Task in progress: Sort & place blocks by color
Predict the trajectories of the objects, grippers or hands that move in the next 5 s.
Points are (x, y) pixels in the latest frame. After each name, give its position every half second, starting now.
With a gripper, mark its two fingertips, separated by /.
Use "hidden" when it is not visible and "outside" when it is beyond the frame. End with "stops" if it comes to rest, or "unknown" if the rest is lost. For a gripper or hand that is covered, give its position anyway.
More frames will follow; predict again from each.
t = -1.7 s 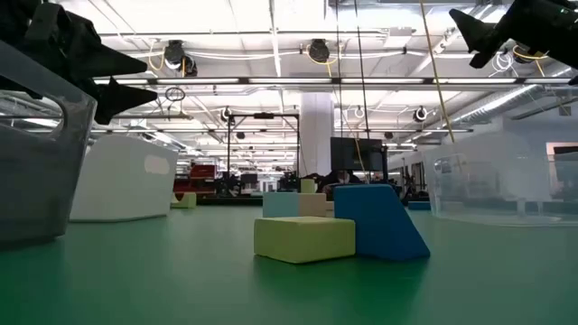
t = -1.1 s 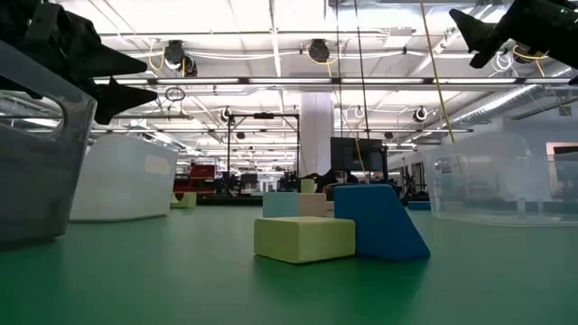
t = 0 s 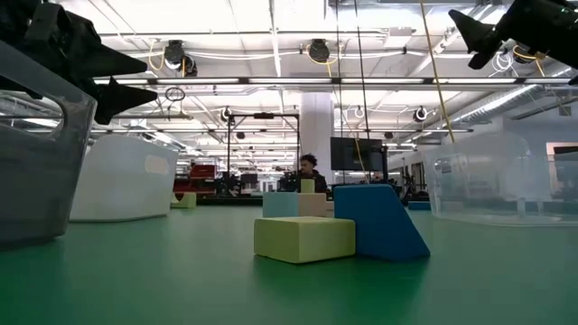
dark blue cylinder block: (422, 205) (422, 205) (422, 205) (422, 205) (422, 205) (422, 205) (422, 205) (423, 205) (411, 157) (397, 97) (383, 37)
robot's right gripper: outside/(445, 21) outside/(445, 29) outside/(442, 24) (403, 15)/(413, 43) (401, 114)/(423, 126) (410, 169)/(427, 175) (416, 201)/(429, 201) (425, 209)/(433, 209) (430, 204)/(433, 203) (394, 119)/(399, 125) (377, 19)/(378, 31)

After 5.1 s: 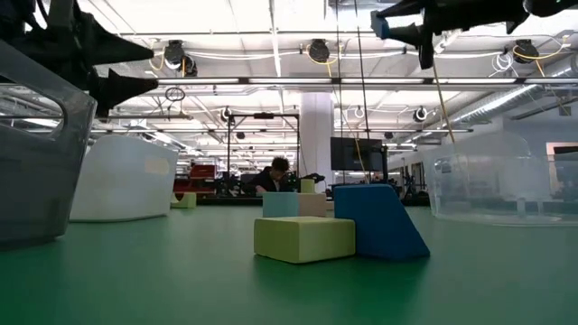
dark blue cylinder block: (380, 25) (405, 43) (430, 61) (467, 86) (490, 114) (509, 193) (513, 211) stops
small tan block: (458, 206) (458, 206) (458, 206) (458, 206) (458, 206) (458, 206) (458, 206) (458, 206) (458, 204) (459, 201) (378, 120)
robot's left gripper: (158, 81)/(153, 54) (155, 65)/(155, 37) (144, 36)/(138, 0) (144, 45)/(138, 7) (144, 51)/(139, 14) (144, 52)/(139, 14) (143, 56)/(139, 18) (143, 56)/(139, 20) (140, 61)/(139, 26) (145, 77)/(148, 43) (154, 76)/(164, 53)
robot's right gripper: (374, 19)/(375, 31) (361, 21)/(362, 34) (367, 34)/(371, 46) (471, 80)/(476, 90) (487, 100)/(495, 109) (471, 113)/(486, 123) (430, 169)/(461, 171) (444, 193)/(476, 196) (443, 209)/(473, 211) (455, 213)/(467, 212) (365, 121)/(372, 128)

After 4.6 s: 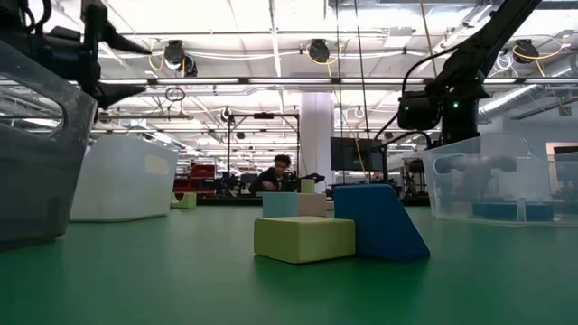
small tan block: (460, 200) (358, 99) (317, 51) (294, 39) (283, 30) (282, 23) (279, 16) (277, 17) (280, 21) (281, 24) (279, 20)
robot's left gripper: (147, 86)/(152, 54) (160, 63)/(172, 45) (220, 32)/(239, 32) (258, 23)/(282, 22) (274, 20)/(293, 14) (281, 21)/(289, 17) (282, 28)/(292, 23) (283, 27)/(286, 26) (280, 30)/(288, 27) (281, 37)/(285, 35) (272, 35)/(275, 33)
robot's right gripper: (452, 209)/(464, 209) (351, 92)/(356, 101) (320, 50)/(323, 61) (283, 31)/(286, 43) (280, 22)/(283, 34) (279, 15)/(281, 28) (275, 6)/(277, 19) (275, 17)/(278, 35) (276, 30)/(279, 42) (275, 31)/(281, 52) (325, 68)/(338, 89)

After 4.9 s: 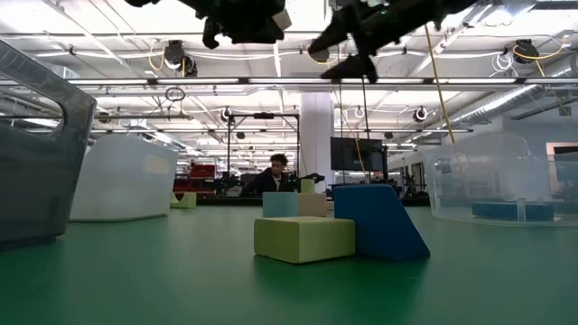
tan rectangular block: (312, 206) (312, 206) (312, 206) (312, 206) (312, 206) (303, 191) (284, 108) (283, 34) (287, 44) (293, 52) (287, 69)
robot's left gripper: (276, 35)/(280, 34) (209, 74)/(212, 71) (93, 137)/(97, 135) (70, 159)/(88, 153) (118, 114)/(134, 102) (172, 64)/(184, 45) (203, 49)/(215, 31) (243, 32)/outside (277, 64)/(297, 24) (291, 64)/(299, 49) (289, 67)/(297, 52)
robot's right gripper: (310, 55)/(323, 79) (343, 96)/(355, 110) (327, 121)/(329, 132) (313, 151)/(307, 157) (311, 199)/(302, 197) (309, 213)/(307, 212) (291, 110)/(292, 111) (286, 40)/(286, 43) (291, 52)/(292, 55) (298, 63)/(298, 65) (324, 88)/(322, 94)

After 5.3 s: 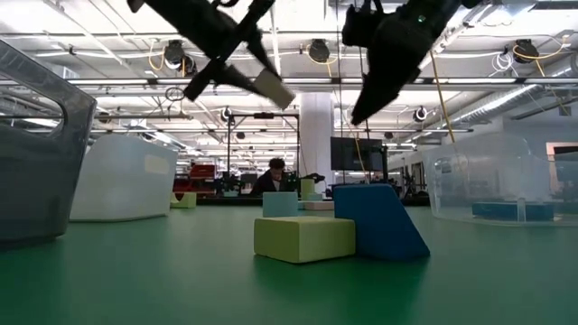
tan rectangular block: (274, 89) (169, 93) hidden hidden hidden hidden hidden hidden hidden hidden hidden
flat tan plank block: (323, 206) (323, 206) (323, 206) (323, 206) (323, 206) (323, 206) (323, 206) (324, 206) (327, 206) (333, 205) (313, 163)
robot's left gripper: (269, 94)/(279, 83) (173, 94)/(185, 85) (69, 115)/(84, 112) (53, 152)/(78, 150) (53, 152)/(80, 150) (106, 136)/(134, 122) (175, 89)/(194, 68) (197, 66)/(211, 44) (197, 67)/(211, 46) (197, 67)/(211, 46) (202, 75)/(217, 54)
robot's right gripper: (357, 109)/(356, 119) (313, 70)/(322, 99) (302, 27)/(307, 68) (297, 9)/(303, 50) (308, 74)/(324, 90) (342, 132)/(350, 138) (357, 181)/(354, 179) (342, 204)/(338, 200) (337, 207)/(332, 205) (341, 216)/(339, 215) (320, 158)/(320, 159)

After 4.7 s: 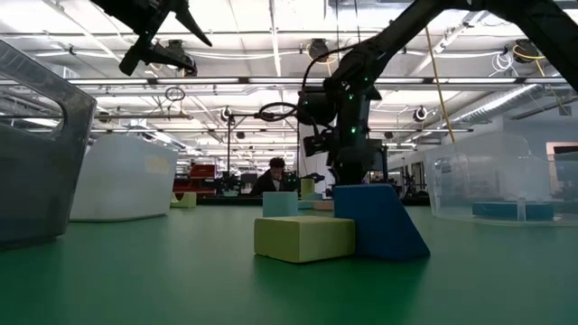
flat tan plank block: (336, 205) (297, 135) (274, 100) (267, 94) (258, 102) (241, 117) (146, 108) hidden hidden hidden hidden
robot's left gripper: (196, 67)/(211, 46) (210, 86)/(226, 65) (240, 94)/(254, 72) (253, 95)/(261, 81) (258, 87)/(260, 83) (236, 107)/(239, 104) (161, 81)/(164, 77) (96, 116)/(100, 113) (81, 134)/(103, 122) (124, 63)/(140, 44) (137, 32)/(149, 14)
robot's right gripper: (345, 208)/(343, 208) (293, 121)/(295, 123) (264, 96)/(267, 98) (258, 89)/(261, 92) (261, 93)/(265, 95) (295, 101)/(299, 106) (310, 132)/(318, 137) (297, 144)/(307, 149) (303, 151)/(319, 157) (301, 161)/(320, 172) (293, 182)/(312, 187)

